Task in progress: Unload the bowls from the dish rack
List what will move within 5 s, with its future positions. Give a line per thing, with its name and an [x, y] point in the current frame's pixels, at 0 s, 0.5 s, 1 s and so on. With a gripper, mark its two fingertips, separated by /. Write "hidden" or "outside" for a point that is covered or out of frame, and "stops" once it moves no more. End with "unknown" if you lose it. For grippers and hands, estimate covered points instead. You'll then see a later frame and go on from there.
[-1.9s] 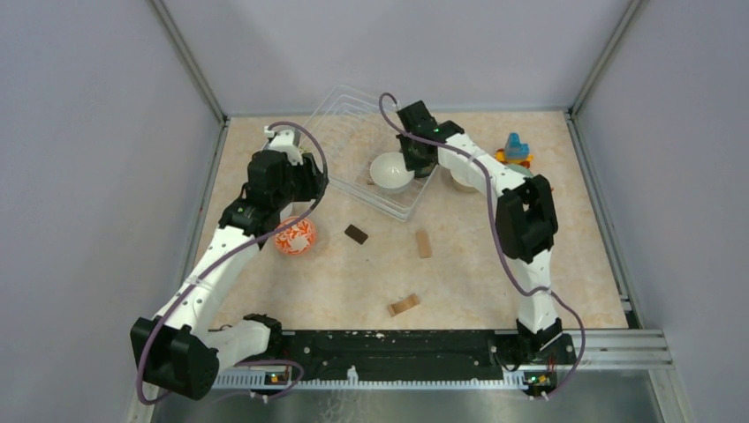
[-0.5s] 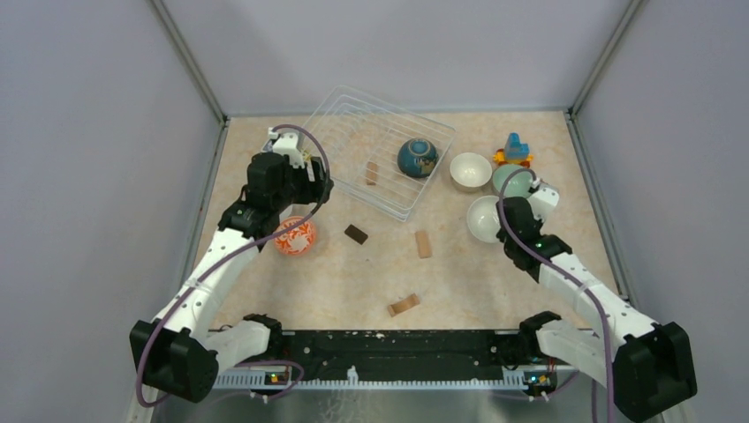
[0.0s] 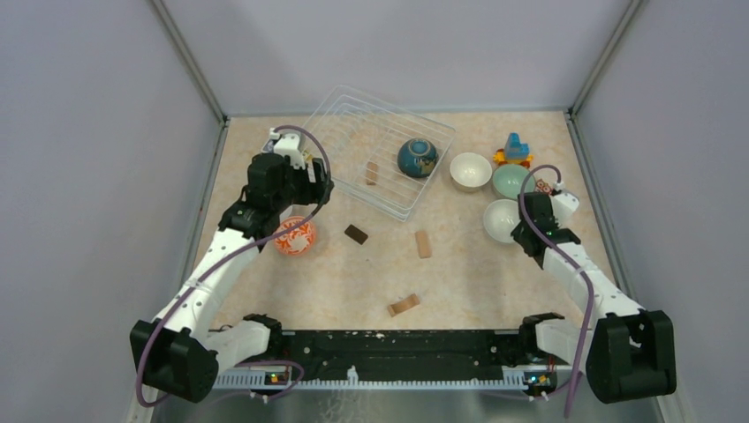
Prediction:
robot's left gripper: [304, 181]/[332, 183] [304, 182]/[332, 185] [306, 182]/[334, 185] [317, 180]/[347, 179] [345, 182]/[368, 179] [386, 158]/[411, 157] [387, 149]/[416, 146] [390, 158]/[415, 154] [392, 167]/[408, 164] [389, 163]/[414, 157] [396, 146]/[420, 139]
robot's right gripper: [526, 234]/[526, 234] [524, 232]/[530, 236] [517, 212]/[541, 228] [508, 188]/[536, 205] [479, 209]/[504, 220] [477, 215]/[500, 228] [483, 211]/[508, 223] [485, 206]/[509, 217] stops

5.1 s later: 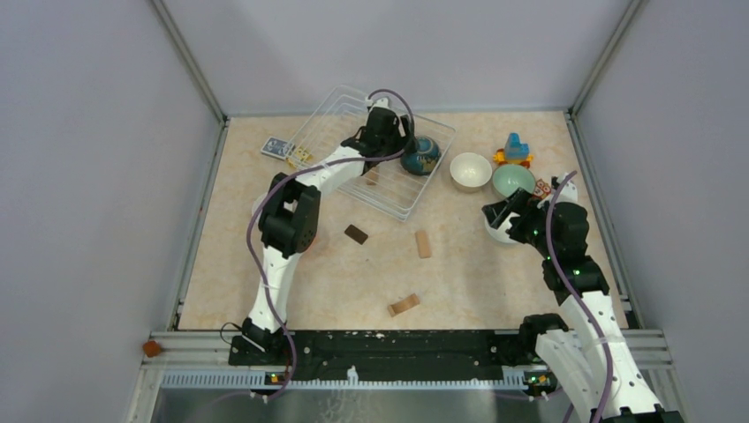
dark teal bowl with tan interior: [420, 155] [414, 158] [410, 155] [403, 159] [404, 164] [404, 167] [406, 170] [405, 171] [404, 172] [394, 167] [404, 168]
robot's left gripper: [394, 152]/[418, 145] [394, 159]/[407, 154] [396, 164]/[400, 163] [387, 185]/[390, 184] [378, 188]/[384, 187] [363, 188]/[377, 185] [367, 171]/[388, 165] [374, 169]/[390, 164] [383, 172]/[386, 171] [375, 168]/[375, 168] [387, 161]/[387, 161]
robot's right gripper: [486, 206]/[510, 217] [487, 206]/[512, 217] [486, 207]/[508, 218] [448, 163]/[470, 162] [415, 155]/[429, 153] [417, 156]/[434, 153] [420, 155]/[437, 151] [426, 155]/[444, 151] [438, 156]/[457, 152] [458, 149]/[479, 146] [475, 170]/[497, 168]

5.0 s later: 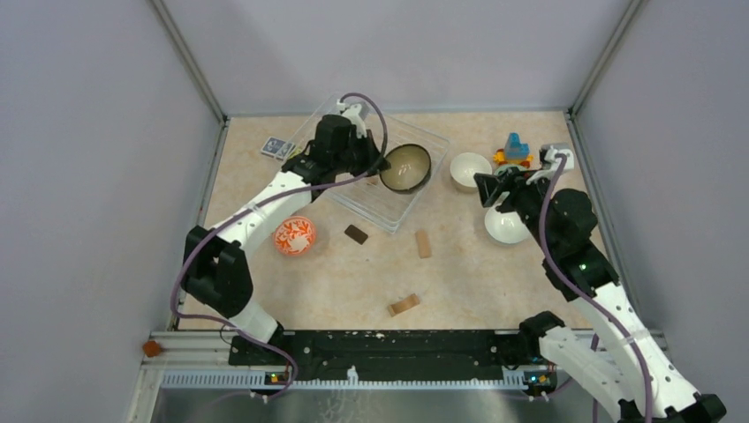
dark teal bowl with tan interior: [405, 168] [446, 212] [459, 232] stops
robot's left gripper: [390, 165]/[390, 165] [431, 202]/[431, 202] [441, 221]/[442, 221] [443, 211]/[450, 214] [437, 196]/[453, 203] [373, 189]/[407, 197] [317, 203]/[351, 200] [308, 207]/[342, 208] [289, 206]/[323, 203] [276, 202]/[309, 198] [275, 202]/[307, 199]
robot's right gripper: [477, 173]/[499, 171] [494, 202]/[519, 205] [490, 214]/[516, 215] [491, 217]/[517, 219] [489, 218]/[514, 222] [485, 222]/[509, 227] [485, 219]/[511, 224] [489, 216]/[521, 215] [504, 214]/[537, 217] [503, 205]/[535, 207] [500, 200]/[533, 201]

